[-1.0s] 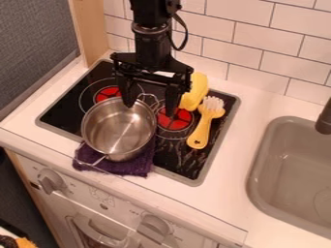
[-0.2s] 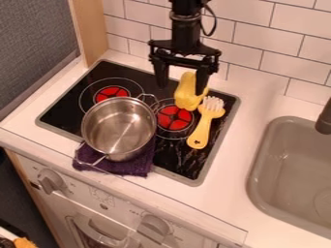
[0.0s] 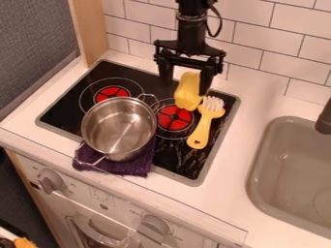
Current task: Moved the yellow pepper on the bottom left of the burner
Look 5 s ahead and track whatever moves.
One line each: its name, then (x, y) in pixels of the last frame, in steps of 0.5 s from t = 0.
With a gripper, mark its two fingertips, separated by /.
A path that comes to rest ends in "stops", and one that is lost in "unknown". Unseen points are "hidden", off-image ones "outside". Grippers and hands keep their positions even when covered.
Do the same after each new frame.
yellow bell pepper: (192, 91) (190, 91) (185, 86) (186, 86) (187, 85) (187, 85) (183, 85) (174, 82) (124, 90) (76, 99) (73, 101)
yellow dish brush: (206, 121) (206, 122) (226, 125) (233, 129) (237, 132) stops
black robot gripper: (167, 85)/(202, 95) (164, 94)/(198, 104) (158, 104)/(185, 110) (152, 99)/(176, 106) (153, 90)/(174, 101) (162, 77)/(183, 95) (161, 79)/(181, 97) (154, 79)/(174, 92) (104, 90)/(125, 101) (53, 98)/(77, 108) (47, 83)/(74, 93)

